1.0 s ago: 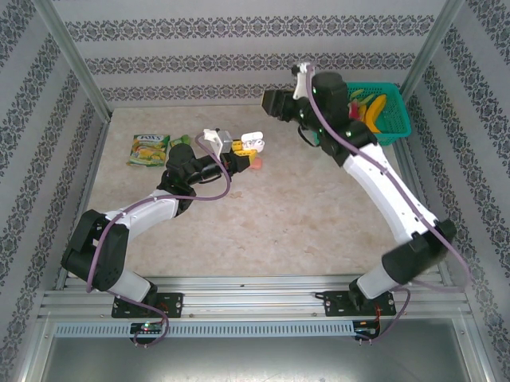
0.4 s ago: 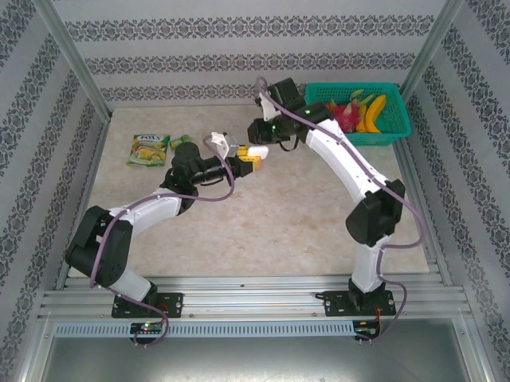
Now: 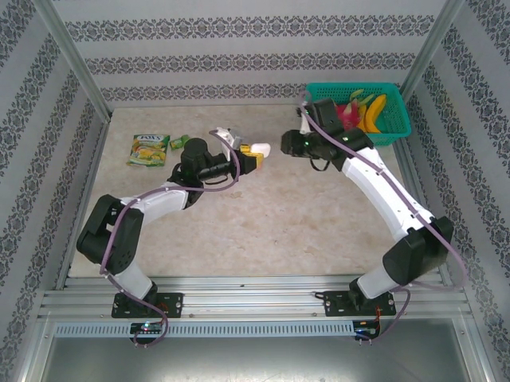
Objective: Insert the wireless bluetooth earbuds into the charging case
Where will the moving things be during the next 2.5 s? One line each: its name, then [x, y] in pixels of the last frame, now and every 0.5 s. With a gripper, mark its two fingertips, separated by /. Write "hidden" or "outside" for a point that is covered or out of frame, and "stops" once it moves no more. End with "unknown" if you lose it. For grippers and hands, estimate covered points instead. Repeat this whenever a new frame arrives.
white earbud charging case: [260, 150] [255, 187] [250, 196] stops
robot's left gripper: [259, 152]/[261, 155] [254, 190]/[257, 189] [236, 196]/[256, 190] [159, 176]/[188, 178] [152, 183]/[180, 184] [152, 181]/[179, 182]
robot's right gripper: [285, 144]/[294, 145] [303, 178]/[314, 182] [308, 167]/[333, 177] [328, 174]/[357, 181] [337, 180]/[364, 183] [332, 174]/[359, 176]

